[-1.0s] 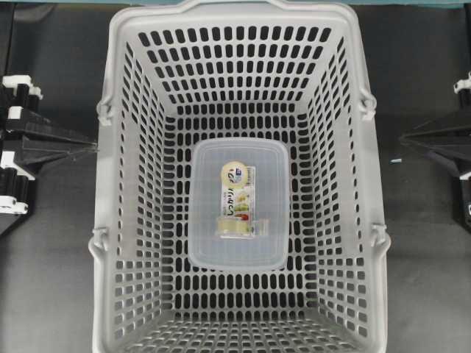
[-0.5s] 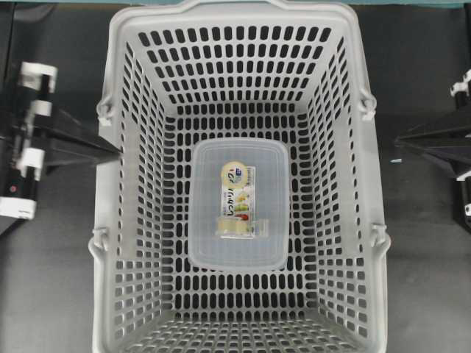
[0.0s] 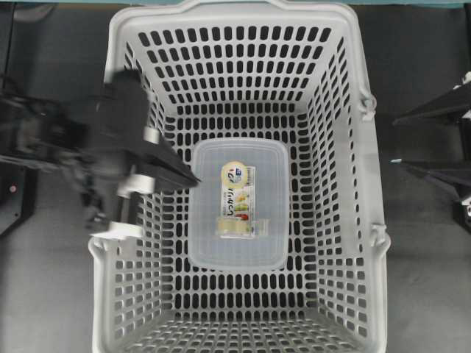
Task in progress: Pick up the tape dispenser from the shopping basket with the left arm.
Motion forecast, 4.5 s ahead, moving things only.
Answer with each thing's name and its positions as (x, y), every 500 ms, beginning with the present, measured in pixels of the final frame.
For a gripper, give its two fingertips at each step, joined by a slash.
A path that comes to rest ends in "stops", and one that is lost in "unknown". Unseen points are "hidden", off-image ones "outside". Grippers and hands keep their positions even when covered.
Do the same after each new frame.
clear tape dispenser with yellowish tape: (242, 228) (242, 228) (242, 228) (233, 215) (236, 187) (242, 189) (244, 191) (247, 192) (249, 197) (250, 201)
left gripper: (200, 180)/(198, 185) (240, 193)/(238, 248) (237, 209)/(235, 245) (228, 203)/(225, 225) (226, 176)/(222, 199) (232, 178)/(229, 203) (234, 179)/(231, 204) (236, 180)/(233, 205) (239, 185)/(235, 210) (241, 189)/(237, 213)
right gripper: (393, 122)/(401, 165) (397, 123)/(403, 167) (405, 120)/(410, 165) (405, 120)/(411, 165) (405, 120)/(411, 165) (405, 120)/(411, 165) stops

